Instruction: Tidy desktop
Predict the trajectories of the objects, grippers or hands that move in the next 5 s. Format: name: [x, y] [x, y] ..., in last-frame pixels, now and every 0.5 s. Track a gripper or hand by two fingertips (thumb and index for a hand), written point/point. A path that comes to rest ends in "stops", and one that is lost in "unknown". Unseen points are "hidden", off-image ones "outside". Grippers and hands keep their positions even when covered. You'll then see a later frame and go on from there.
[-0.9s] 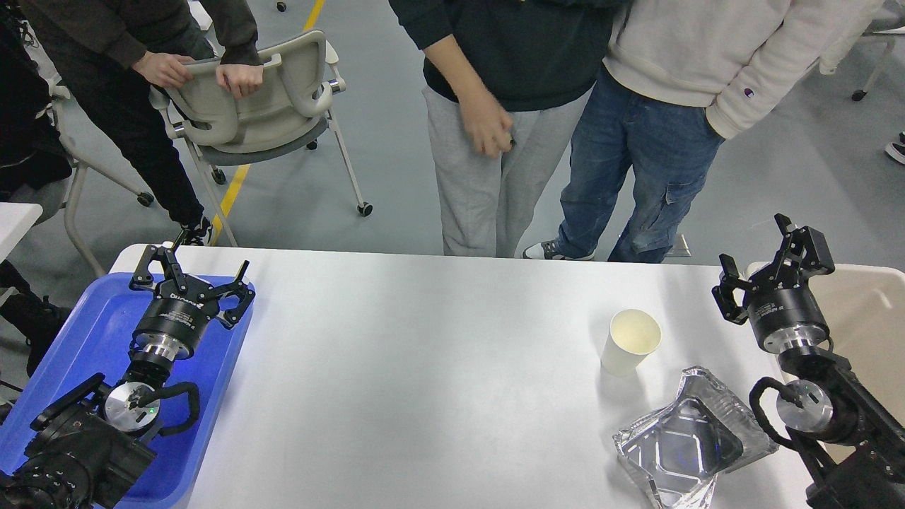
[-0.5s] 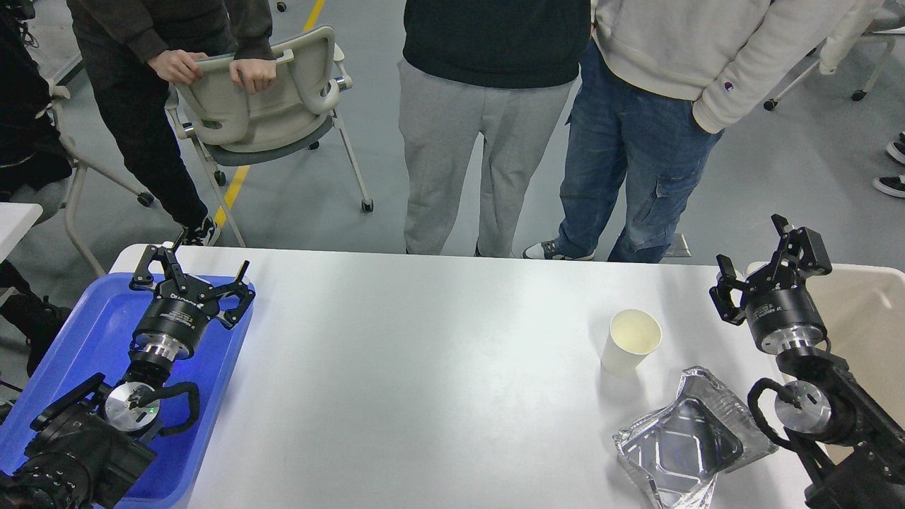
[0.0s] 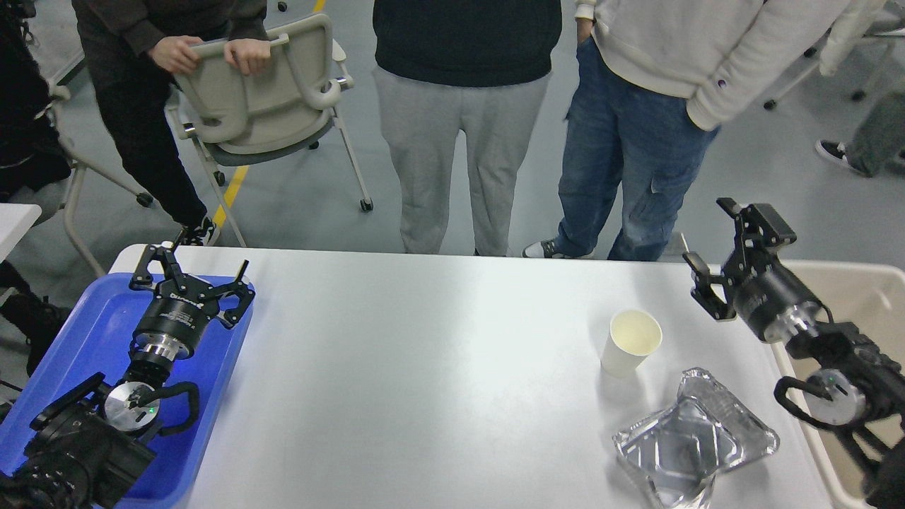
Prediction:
white paper cup: [631, 341] [631, 341] [631, 341] [631, 341] [630, 341] [629, 339] [628, 315] [665, 206] [767, 190] [855, 254] [870, 345]
hand of person in brown jacket on the left: [202, 41]/[197, 59] [173, 41]/[172, 59] [156, 40]/[153, 58] [163, 37]/[158, 55] [172, 33]/[167, 50] [179, 30]/[175, 47] [166, 38]/[165, 55] [164, 45]/[168, 61] [165, 47]/[171, 59] [167, 45]/[182, 61] [167, 43]/[182, 58]
hand of person in brown jacket on the right: [225, 51]/[235, 68] [194, 48]/[204, 65] [174, 51]/[185, 68] [180, 49]/[191, 66] [189, 45]/[200, 62] [195, 42]/[206, 59] [188, 49]/[198, 64] [188, 52]/[199, 68] [189, 52]/[201, 69] [188, 50]/[199, 67] [180, 49]/[203, 51]
robot's right gripper: [727, 196]/[693, 244] [633, 249]/[661, 274] [629, 291]/[673, 287] [621, 311]/[666, 300] [636, 317]/[636, 317] [634, 320]/[634, 320] [635, 297]/[635, 297] [674, 182]/[674, 182] [790, 169]/[790, 169] [898, 263]/[898, 263] outside

